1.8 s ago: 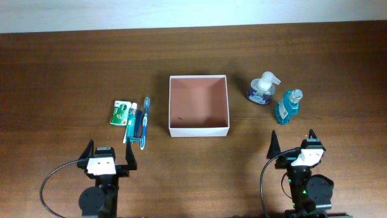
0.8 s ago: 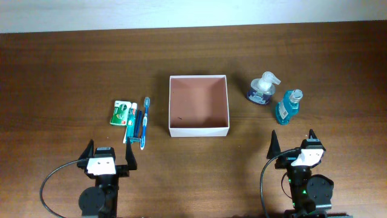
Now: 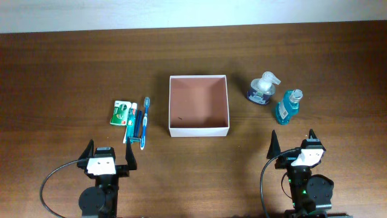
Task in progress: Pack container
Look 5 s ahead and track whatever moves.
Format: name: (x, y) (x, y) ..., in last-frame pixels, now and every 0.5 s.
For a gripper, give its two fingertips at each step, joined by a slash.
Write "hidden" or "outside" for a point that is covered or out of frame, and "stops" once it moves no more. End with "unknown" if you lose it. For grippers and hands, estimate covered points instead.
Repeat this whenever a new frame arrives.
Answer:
robot's right gripper: (274, 131)/(306, 131) (274, 131)/(306, 131) (274, 131)/(306, 131) (274, 131)/(306, 131) (274, 131)/(306, 131) (264, 134)/(292, 132) (261, 133)/(290, 134) (254, 125)/(282, 127) (253, 128)/(279, 130) (253, 132)/(280, 133) (251, 135)/(278, 134)

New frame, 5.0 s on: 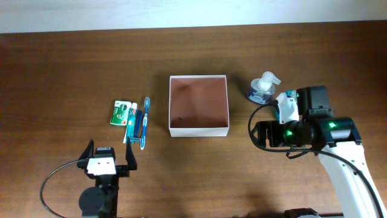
robot's right gripper: (251, 135)/(278, 134) (241, 136)/(268, 129) (242, 136)/(269, 129) (242, 136)/(269, 130) (244, 136)/(270, 130) (251, 122)/(280, 114) (260, 112)/(292, 105) (282, 90)/(315, 90) (284, 91)/(307, 92) (283, 95)/(299, 95) (286, 97)/(296, 97)

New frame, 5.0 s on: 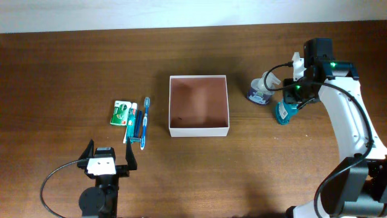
teal mouthwash bottle: (288, 107) (290, 108) (280, 98) (235, 84) (222, 81) (221, 83) (220, 85) (220, 87) stops
robot's right gripper: (286, 97)/(296, 97) (290, 99)/(295, 99) (290, 90)/(295, 90) (235, 79)/(241, 79) (222, 71)/(227, 71) (217, 74)/(222, 74) (217, 77)/(222, 77) (215, 79)/(225, 78) (214, 76)/(233, 73) (274, 61)/(299, 60) (273, 75)/(290, 69)

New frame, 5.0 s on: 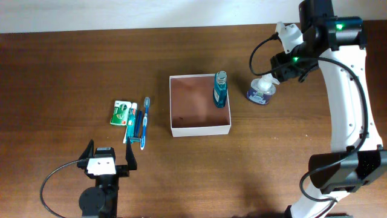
soap pump bottle: (262, 90) (262, 90) (262, 90) (262, 90) (262, 90) (263, 91) (264, 92) (269, 91) (256, 89) (240, 95) (226, 101)
robot's right gripper: (273, 75)/(290, 69) (266, 77)/(284, 67) (259, 81)/(276, 71) (259, 82)/(269, 76) (261, 82)/(268, 78) (261, 82)/(267, 78) (263, 82)/(268, 80) (268, 80)/(273, 79) (261, 76)/(267, 76) (230, 85)/(237, 85) (223, 87)/(229, 87)

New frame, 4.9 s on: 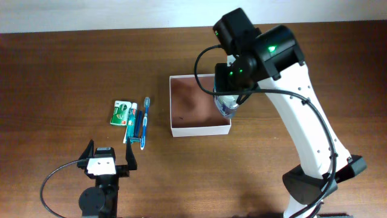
soap pump bottle: (228, 101) (224, 103) (221, 106) (220, 110) stops
robot's right gripper: (225, 87)/(232, 87) (221, 87)/(227, 87) (216, 86)/(222, 87) (215, 96)/(221, 96) (215, 102)/(221, 102) (215, 102)/(221, 102) (215, 104)/(226, 105) (219, 99)/(231, 99) (281, 71)/(319, 80) (303, 74)/(340, 87) (303, 74)/(340, 87)

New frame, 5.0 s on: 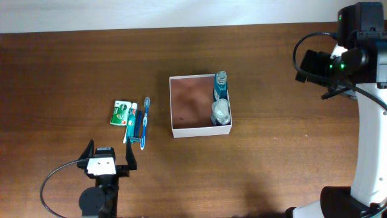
robot's left gripper: (94, 141)/(128, 139) (94, 141)/(128, 139) (94, 141)/(128, 139) (99, 131)/(135, 136) (107, 108)/(140, 113) (129, 116)/(143, 118) (141, 121)/(151, 123) (141, 121)/(151, 123) (141, 124)/(150, 125) (145, 123)/(148, 124) (145, 122)/(146, 122)

